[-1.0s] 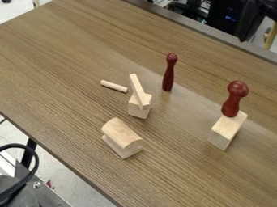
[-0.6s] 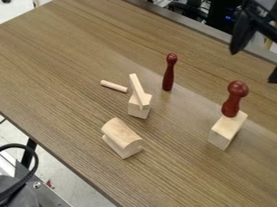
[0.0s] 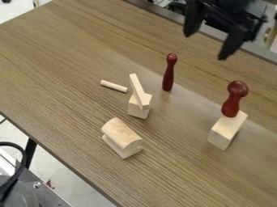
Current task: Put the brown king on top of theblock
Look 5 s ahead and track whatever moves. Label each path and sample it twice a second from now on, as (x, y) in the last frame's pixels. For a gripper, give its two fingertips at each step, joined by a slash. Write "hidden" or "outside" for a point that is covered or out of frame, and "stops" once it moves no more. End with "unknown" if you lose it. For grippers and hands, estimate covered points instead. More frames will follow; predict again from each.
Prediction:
slender reddish-brown wooden chess piece: (169, 73) (169, 73) (169, 73) (167, 73) (175, 69) (197, 64) (219, 85) (227, 99) (230, 103) (232, 107) (232, 109)
black robot gripper: (187, 37)/(220, 60) (167, 39)/(198, 55) (158, 51)/(186, 66) (160, 58)/(176, 68) (170, 55)/(181, 62) (193, 48)/(206, 57) (215, 69)/(232, 78) (223, 84)/(239, 92) (226, 88)/(242, 96) (227, 90)/(245, 100) (222, 88)/(251, 102)

